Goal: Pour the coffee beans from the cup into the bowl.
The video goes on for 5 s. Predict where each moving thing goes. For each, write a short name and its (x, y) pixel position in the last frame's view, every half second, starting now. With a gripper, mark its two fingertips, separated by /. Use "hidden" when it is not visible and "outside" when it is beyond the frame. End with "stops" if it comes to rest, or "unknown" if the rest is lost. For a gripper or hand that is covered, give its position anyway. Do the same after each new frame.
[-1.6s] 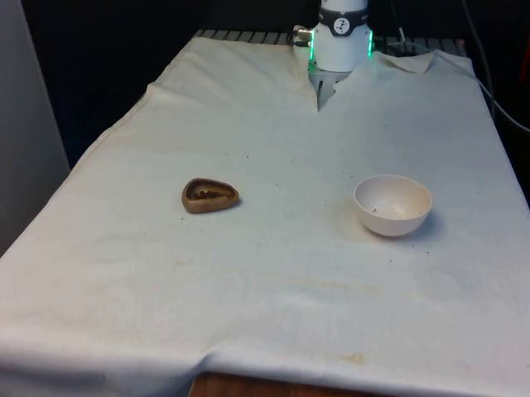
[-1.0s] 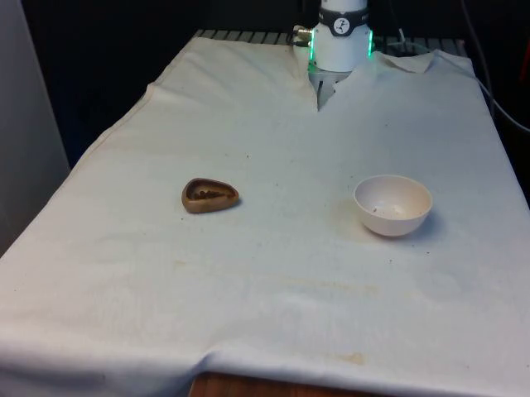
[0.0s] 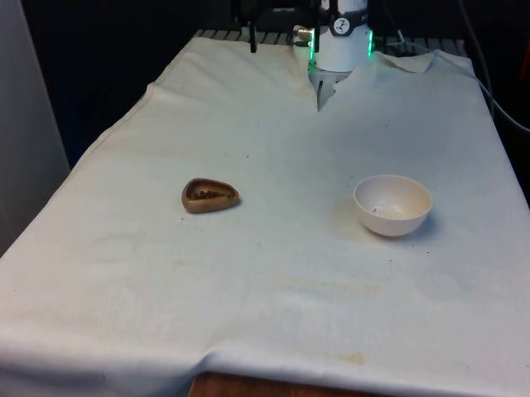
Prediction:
black robot gripper: (253, 51)/(316, 51) (224, 77)/(284, 79) (194, 102)/(252, 106) (170, 125)/(227, 129) (149, 145)/(205, 150) (132, 163)/(188, 168) (131, 175)/(185, 175) (130, 186)/(183, 182) (132, 191)/(184, 186) (135, 195)/(187, 190) (142, 196)/(193, 191)

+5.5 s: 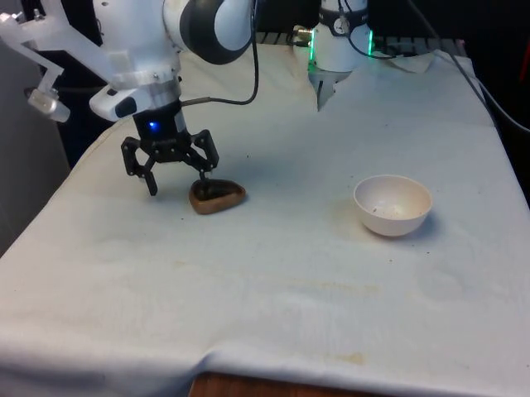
brown wooden cup: (216, 196) (216, 196) (216, 196) (214, 197) (216, 195) (226, 188) (238, 179) (250, 169) (263, 158) (275, 146) (286, 136)
coffee beans: (215, 195) (215, 195) (215, 196) (213, 197) (215, 195) (225, 188) (237, 180) (250, 170) (263, 160) (270, 152) hidden
black robot gripper: (154, 194)/(205, 190) (161, 197)/(212, 192) (173, 200)/(205, 196) (185, 202)/(195, 199) (187, 200)/(196, 198) (196, 193)/(206, 190) (207, 184)/(217, 181) (219, 174)/(229, 172) (231, 163)/(241, 161) (242, 150)/(253, 149) (252, 138)/(263, 138)

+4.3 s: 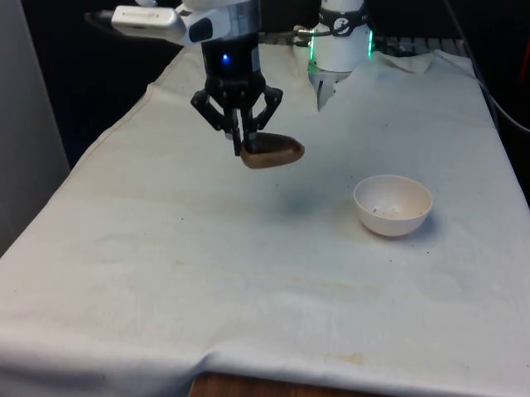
brown wooden cup: (271, 151) (281, 140) (292, 130) (305, 126) (320, 127) (335, 129) (347, 133) (359, 138) (366, 138) (369, 136) (364, 141)
black robot gripper: (238, 155)/(248, 153) (248, 143)/(259, 142) (258, 131)/(269, 131) (271, 126)/(282, 126) (286, 125)/(298, 126) (301, 124)/(313, 126) (315, 125)/(326, 129) (327, 128)/(338, 132) (336, 123)/(347, 130) (341, 118)/(351, 125) (339, 121)/(348, 128)

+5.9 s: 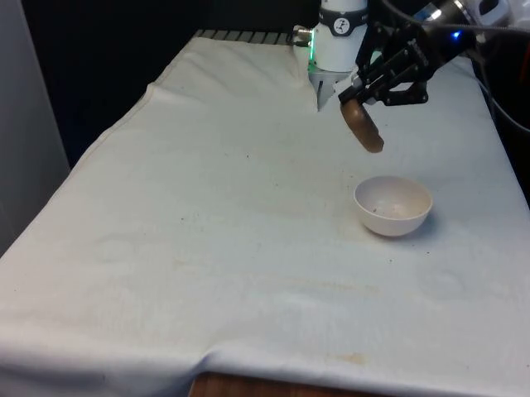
brown wooden cup: (361, 125) (369, 120) (369, 121) (370, 122) (373, 123) (376, 124) (379, 125) (382, 122) (386, 117) stops
coffee beans: hidden hidden hidden (375, 140) (377, 141) (380, 142) (382, 143) (385, 141) (388, 150) (392, 201) (391, 208)
black robot gripper: (340, 99)/(347, 108) (350, 90)/(356, 100) (353, 90)/(358, 100) (356, 89)/(360, 99) (360, 90)/(364, 100) (364, 91)/(369, 101) (368, 91)/(373, 101) (372, 88)/(376, 98) (377, 82)/(380, 93) (381, 82)/(383, 92) (383, 80)/(385, 91)

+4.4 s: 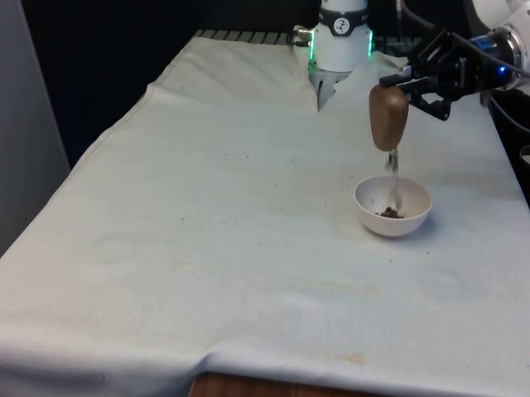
brown wooden cup: (388, 117) (389, 115) (390, 113) (387, 114) (370, 116) (351, 113) (332, 112) (319, 115) (310, 110) (304, 103) (299, 104)
coffee beans: (392, 199) (391, 206) (390, 213) stops
black robot gripper: (380, 82)/(383, 93) (382, 80)/(384, 91) (384, 79)/(386, 89) (381, 79)/(383, 90) (365, 81)/(367, 92) (346, 79)/(348, 89) (327, 77)/(329, 88) (312, 80)/(314, 91) (302, 75)/(305, 86) (296, 67)/(299, 78) (291, 69)/(293, 80)

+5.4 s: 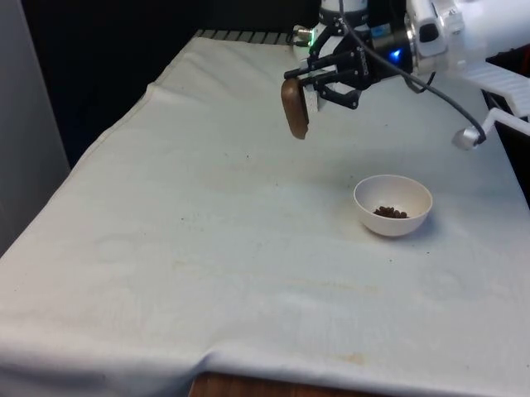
brown wooden cup: (295, 108) (282, 118) (273, 126) (265, 133) (260, 140) (256, 146) (249, 152) (245, 157) (242, 161) (238, 165) (237, 168)
black robot gripper: (285, 75)/(288, 86) (269, 87)/(273, 97) (258, 96)/(264, 106) (248, 106)/(254, 115) (242, 114)/(248, 122) (236, 122)/(243, 130) (229, 130)/(236, 136) (224, 136)/(232, 142) (220, 142)/(228, 147) (215, 147)/(224, 152) (213, 150)/(222, 155)

